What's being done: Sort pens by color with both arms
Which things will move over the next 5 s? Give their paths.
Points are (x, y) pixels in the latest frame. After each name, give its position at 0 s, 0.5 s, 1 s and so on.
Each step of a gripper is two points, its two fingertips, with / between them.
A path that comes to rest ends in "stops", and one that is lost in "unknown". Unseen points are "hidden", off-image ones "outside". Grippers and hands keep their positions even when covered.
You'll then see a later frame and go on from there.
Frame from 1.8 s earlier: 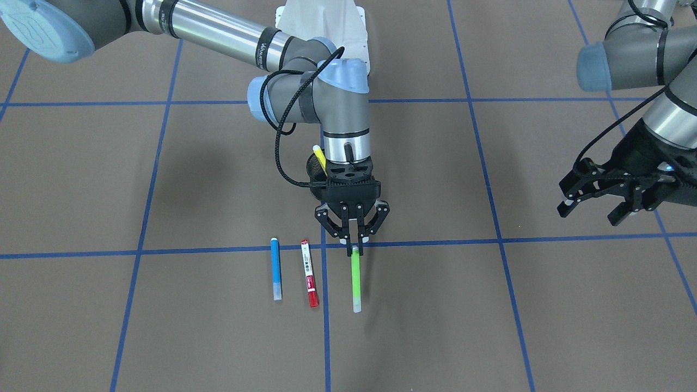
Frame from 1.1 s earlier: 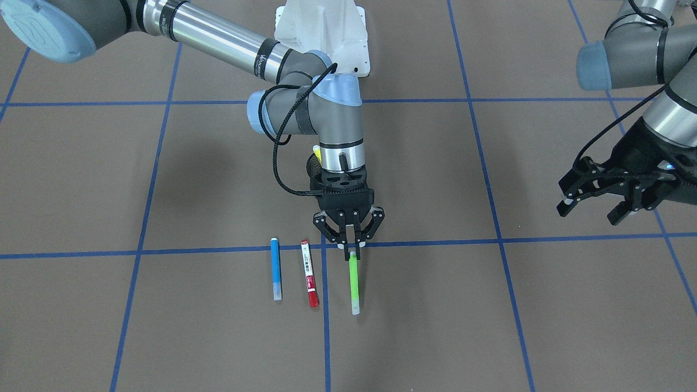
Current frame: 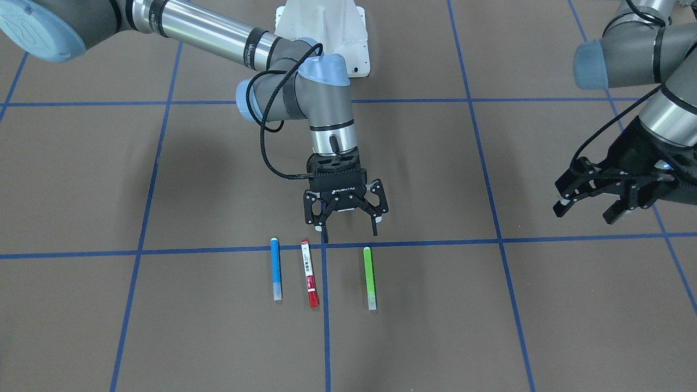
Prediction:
robot's left gripper: (606, 220)/(558, 213) (558, 213)/(514, 212) (464, 177)/(420, 182) (384, 146)/(342, 156) (339, 149)/(301, 165) (335, 152)/(306, 166) (332, 151)/(308, 162) (331, 152)/(314, 161) (327, 155)/(318, 159) (324, 154)/(318, 157) (325, 143)/(319, 146)
robot's right gripper: (373, 236)/(329, 243) (327, 209)/(279, 218) (219, 201)/(171, 209) (146, 205)/(98, 211) (118, 206)/(69, 212) stops

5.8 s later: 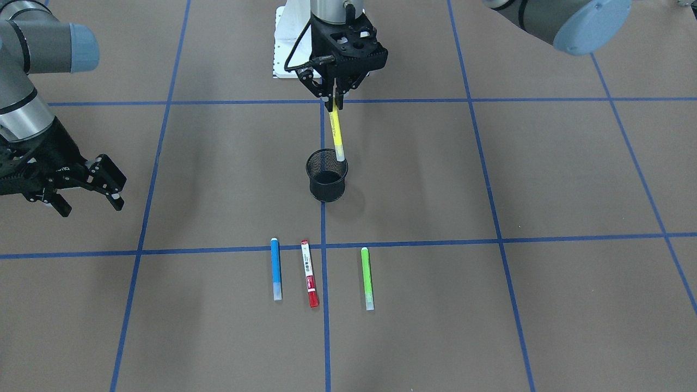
yellow highlighter pen: (337, 130) (373, 198) (398, 251) (417, 296) (418, 304) (414, 298) (409, 292) stops
robot's left gripper: (339, 109)/(332, 111) (379, 159)/(371, 160) (401, 248)/(393, 249) (423, 283)/(415, 284) (417, 277)/(410, 277) (415, 271)/(408, 272) (422, 268)/(400, 271) (429, 240)/(386, 242) (510, 215)/(460, 214) (627, 204)/(573, 197) outside/(681, 184)
robot's right gripper: (120, 208)/(71, 214) (123, 209)/(73, 216) (124, 211)/(74, 217) (125, 211)/(75, 218) (125, 211)/(75, 218) (125, 211)/(74, 218) (125, 211)/(75, 218) (122, 212)/(72, 219) (81, 235)/(28, 239) outside outside

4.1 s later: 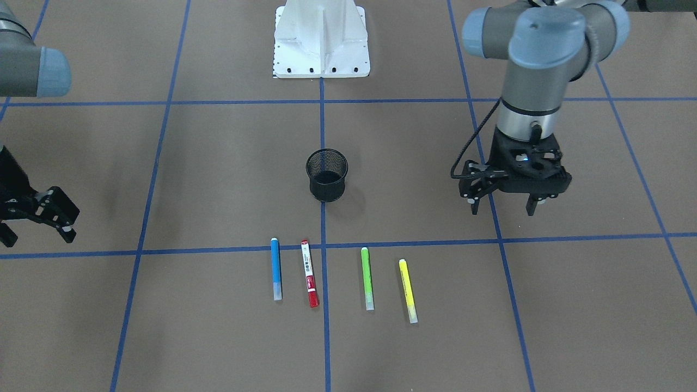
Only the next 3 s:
robot's left gripper: (526, 213)/(475, 212) (645, 203)/(592, 195) outside/(687, 182) outside outside stops
robot's right gripper: (72, 239)/(17, 243) outside outside outside outside stops

